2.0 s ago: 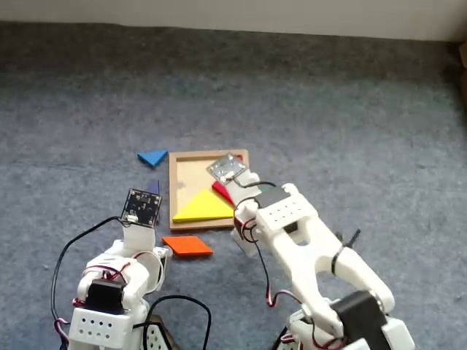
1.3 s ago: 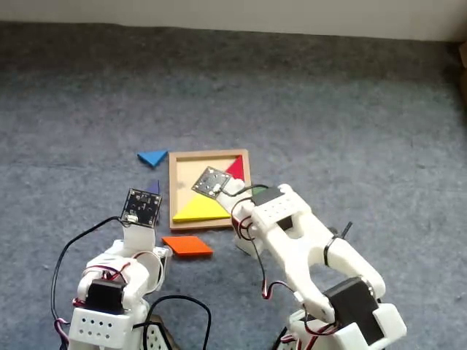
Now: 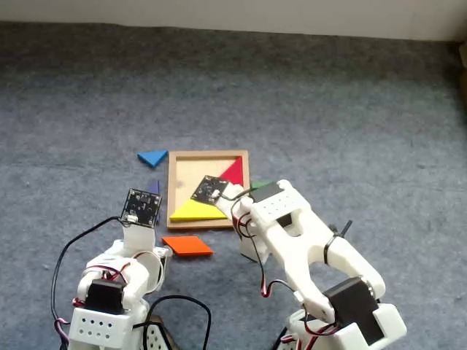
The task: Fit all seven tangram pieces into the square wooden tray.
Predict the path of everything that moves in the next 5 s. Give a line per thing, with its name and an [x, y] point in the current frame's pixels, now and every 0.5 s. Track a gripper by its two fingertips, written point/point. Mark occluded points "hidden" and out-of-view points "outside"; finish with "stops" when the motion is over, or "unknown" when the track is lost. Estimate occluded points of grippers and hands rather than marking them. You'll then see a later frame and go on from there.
tan triangle: hidden hidden hidden [274, 260] [274, 260] [274, 260] [276, 265] [279, 272] [279, 272] [280, 274] [285, 279]
right gripper: [255, 241]/[262, 233] [256, 239]/[263, 231] [257, 237]/[265, 230] [246, 217]/[254, 210] [247, 215]/[255, 209] [261, 236]/[270, 232] [273, 255]/[283, 256] [274, 260]/[284, 262] [271, 260]/[282, 263] [273, 262]/[284, 264] [277, 266]/[288, 268]

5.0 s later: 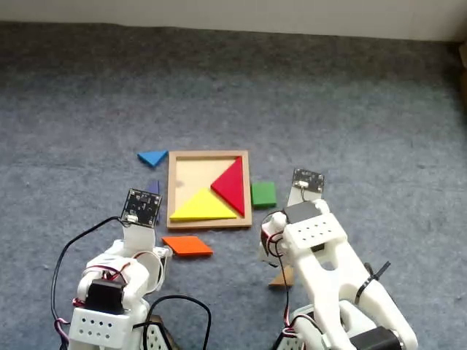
tan triangle: [285, 279] [284, 280] [282, 284] [277, 260] [271, 236] [272, 237] [272, 237] [273, 238] [273, 238] hidden hidden
right gripper: [277, 266]/[288, 268] [275, 272]/[286, 273] [271, 280]/[285, 281] [269, 257]/[282, 256] [266, 234]/[279, 232] [267, 233]/[282, 232] [269, 231]/[284, 231] [271, 233]/[285, 231] [276, 244]/[282, 231] stops

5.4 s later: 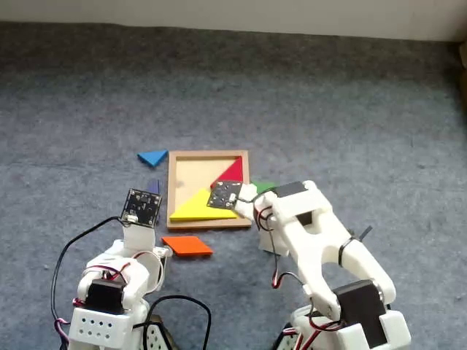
right gripper: [274, 248]/[278, 231] [277, 242]/[281, 227] [249, 192]/[253, 177] [236, 182]/[240, 166] [231, 178]/[237, 162] [253, 195]/[272, 182] [249, 195]/[276, 188] [247, 195]/[276, 188] [248, 196]/[276, 190] [248, 197]/[277, 192] [247, 195]/[271, 192]

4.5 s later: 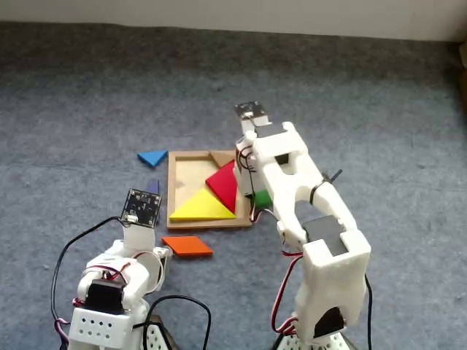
green square: [263, 194] [259, 195] [251, 192] hidden hidden [193, 173] stops
left gripper: [147, 246]/[140, 245] [147, 246]/[140, 245] [147, 246]/[140, 245] [147, 246]/[140, 245] [147, 246]/[140, 245] [147, 246]/[140, 245] [147, 246]/[140, 245] [147, 246]/[140, 245] [147, 246]/[140, 245] [144, 241]/[137, 239] [132, 215]/[124, 211]
right gripper: [248, 197]/[277, 192] [247, 195]/[271, 192] [240, 195]/[262, 189] [202, 184]/[223, 173] [192, 176]/[212, 163] [213, 173]/[235, 162] [261, 184]/[281, 176] [302, 229]/[319, 227] [307, 248]/[319, 248] [309, 242]/[318, 241] [310, 243]/[319, 242]

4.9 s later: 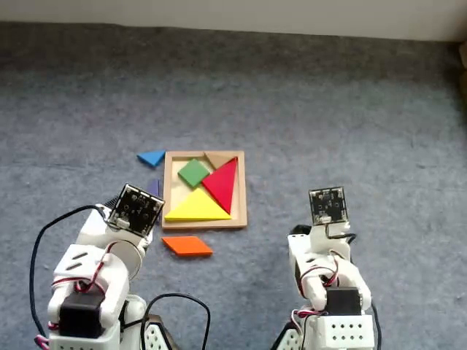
large red triangle: [223, 184] [223, 184] [223, 184] [223, 184] [228, 189] stops
large yellow triangle: [198, 209] [198, 209] [198, 209] [198, 209] [200, 209] [204, 209] stops
left gripper: [131, 218]/[124, 215] [134, 201]/[126, 197] [178, 192]/[155, 182] [197, 174]/[171, 165] [201, 180]/[180, 169] [210, 195]/[185, 178] [209, 222]/[180, 197] [197, 261]/[178, 235] [196, 263]/[180, 236] [190, 244]/[181, 229] [192, 223]/[179, 214]

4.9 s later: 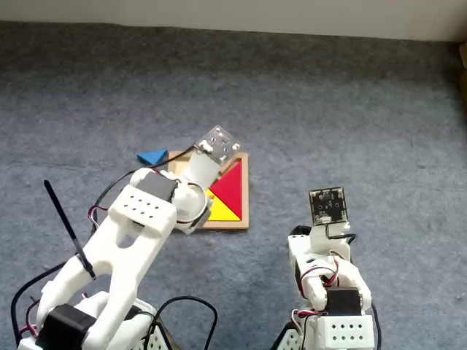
orange parallelogram: hidden hidden [196, 239] [196, 239] [196, 239] [196, 239] hidden [182, 200] [179, 201] stops
left gripper: [189, 224]/[179, 215] [202, 222]/[181, 210] [211, 236]/[186, 218] [210, 258]/[191, 233] [204, 252]/[191, 232] [198, 237]/[187, 221] [192, 213]/[179, 200] [194, 201]/[176, 190] [197, 192]/[172, 181] [185, 184]/[166, 173] [184, 194]/[166, 179]

